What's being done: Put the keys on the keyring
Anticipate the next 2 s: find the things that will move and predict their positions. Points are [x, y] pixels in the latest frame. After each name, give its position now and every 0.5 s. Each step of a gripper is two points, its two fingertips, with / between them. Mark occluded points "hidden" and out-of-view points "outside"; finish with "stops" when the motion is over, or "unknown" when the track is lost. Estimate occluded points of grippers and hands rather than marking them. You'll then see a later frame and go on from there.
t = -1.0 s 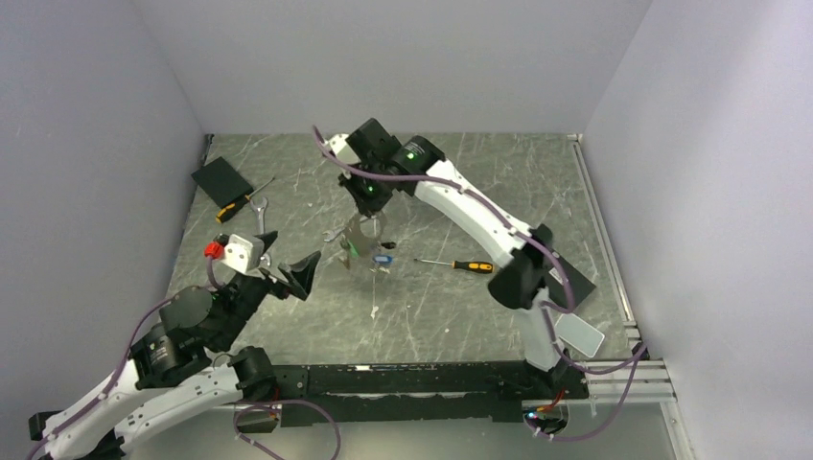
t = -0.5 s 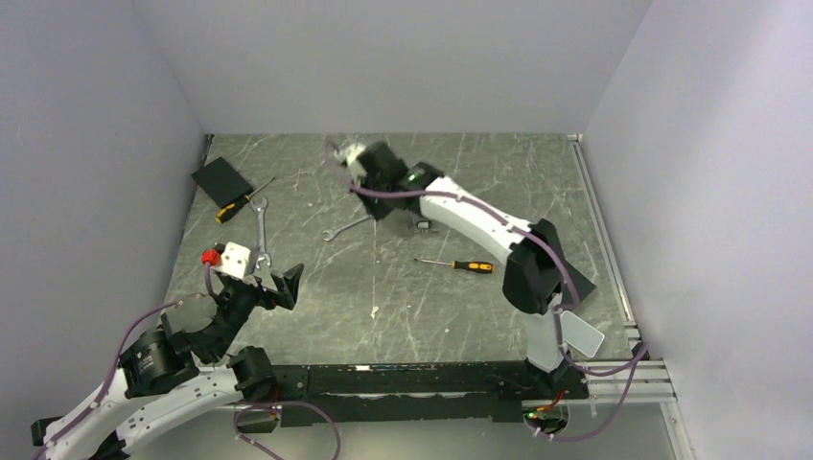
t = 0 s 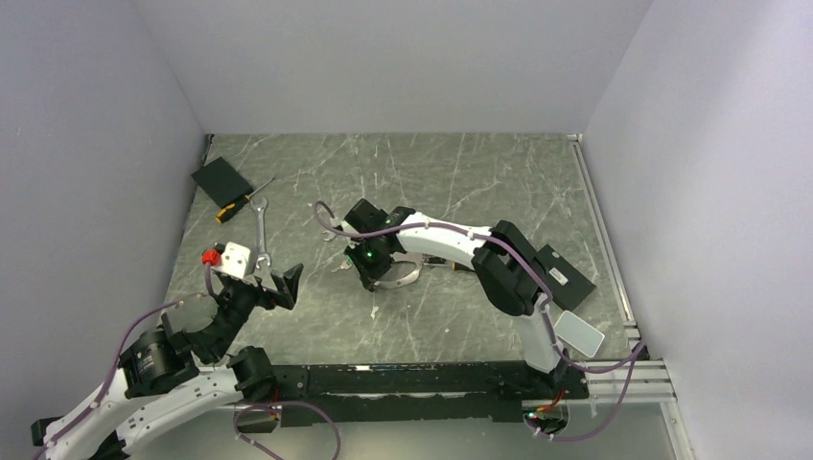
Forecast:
robot's left gripper: [260, 249]/[302, 263] [259, 249]/[301, 263] [259, 249]/[301, 263] [255, 245]/[298, 257] [274, 228]/[316, 243]
robot's right gripper: [367, 286]/[367, 286] [347, 307]/[359, 301] [347, 293]/[358, 276] [395, 251]/[424, 223] [436, 228]/[474, 213]

